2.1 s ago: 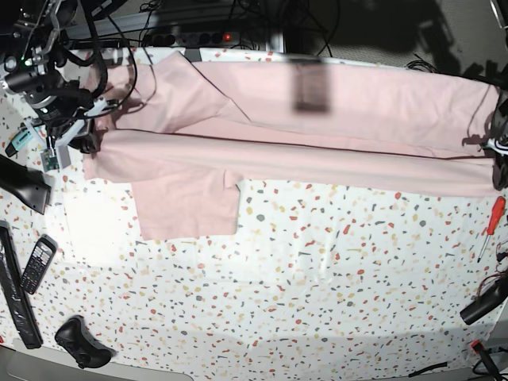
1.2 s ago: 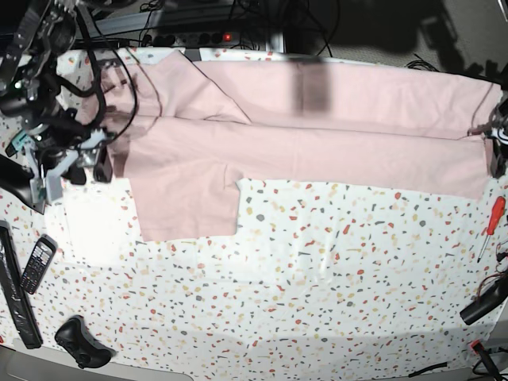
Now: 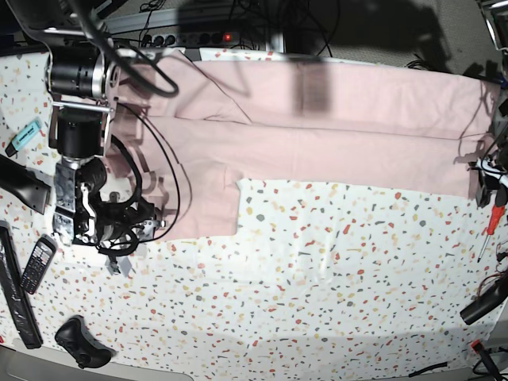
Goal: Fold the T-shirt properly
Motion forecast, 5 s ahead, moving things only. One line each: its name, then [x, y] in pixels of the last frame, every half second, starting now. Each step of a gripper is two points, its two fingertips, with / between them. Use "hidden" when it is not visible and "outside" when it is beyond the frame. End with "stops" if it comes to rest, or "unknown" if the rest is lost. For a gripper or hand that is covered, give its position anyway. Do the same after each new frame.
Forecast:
pink T-shirt: [275, 133] [275, 133] [276, 131] [278, 128] [279, 127] [279, 127] [279, 127] [279, 126] [280, 126] stops
robot's right gripper: [157, 230]/[140, 232] [155, 228]/[153, 228] [167, 247]/[166, 247] [195, 179]/[194, 179] [211, 147]/[210, 147] [228, 156]/[211, 172] [239, 146]/[223, 162] [222, 153]/[218, 156] [226, 139]/[226, 139] [258, 95]/[257, 96] [284, 92]/[270, 110]

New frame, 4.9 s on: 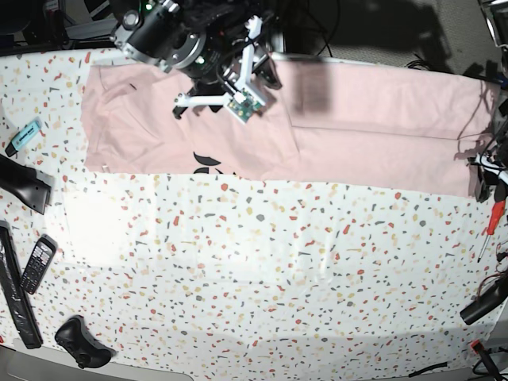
pink T-shirt: [283, 124] [283, 124] [283, 124] [292, 125] [301, 125] [303, 126] [291, 125] [274, 124] stops
robot's left gripper: [494, 210]/[478, 209] [500, 197]/[485, 196] [502, 160]/[487, 162] [473, 156]/[460, 156] [489, 165]/[487, 166] [501, 191]/[499, 191] [434, 186]/[432, 185] [369, 167]/[366, 166] [349, 163]/[346, 162] [333, 179]/[317, 168] [442, 207]/[424, 202]
robot's right gripper: [279, 93]/[267, 109] [246, 123]/[230, 139] [197, 147]/[179, 159] [196, 147]/[178, 159] [197, 149]/[179, 161] [199, 152]/[181, 164] [200, 154]/[182, 166] [200, 154]/[182, 166] [200, 158]/[182, 170] [198, 162]/[180, 174] [123, 170]/[96, 176]

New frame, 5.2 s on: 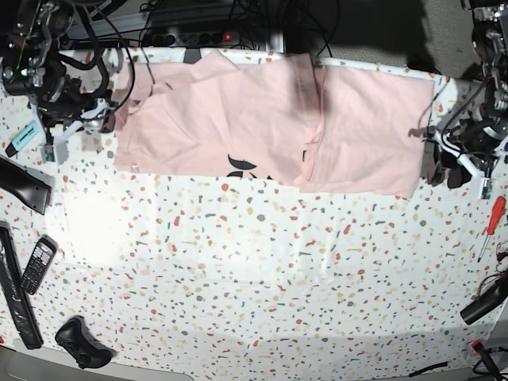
pink T-shirt: [274, 124] [275, 124] [276, 124] [283, 129] [316, 135] [340, 135] [349, 135] [355, 137] [353, 135] [347, 133] [346, 133]
robot's left gripper: [446, 197]/[429, 193] [446, 193]/[429, 190] [446, 194]/[429, 191] [447, 193]/[430, 189] [447, 192]/[430, 188] [447, 190]/[430, 186] [447, 190]/[430, 186] [447, 190]/[430, 186] [447, 190]/[430, 186] [448, 189]/[433, 186] [418, 164]/[404, 160]
robot's right gripper: [110, 145]/[85, 150] [135, 135]/[115, 138] [139, 139]/[133, 140] [129, 158]/[128, 159] [259, 184]/[257, 185] [368, 179]/[366, 181] [424, 172]/[423, 174] [453, 175]/[452, 177] [468, 151]/[455, 181] [387, 198]/[371, 222] [268, 243]/[247, 255]

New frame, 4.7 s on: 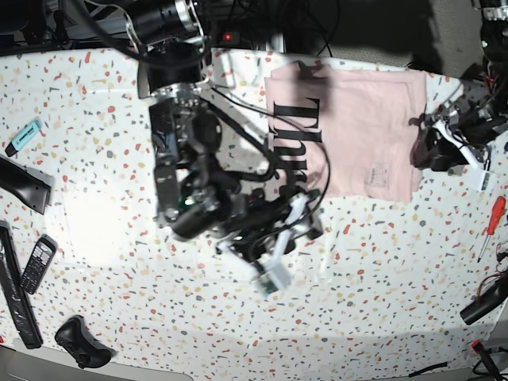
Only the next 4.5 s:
pink T-shirt: [346, 133] [346, 133] [347, 134] [350, 140] stops
robot's left gripper: [431, 179]/[417, 176] [414, 142]/[400, 137] [402, 106]/[401, 105] [408, 144]/[407, 144] [359, 186]/[358, 186] [393, 210]/[392, 210] [466, 145]/[465, 144] [451, 37]/[450, 37] [424, 1]/[423, 1] outside
robot's right gripper: [328, 243]/[306, 259] [272, 232]/[266, 236] [303, 198]/[302, 199] [305, 181]/[304, 181] [320, 122]/[319, 122] [289, 154]/[288, 155] [203, 112]/[203, 112] outside outside [166, 0]/[166, 0]

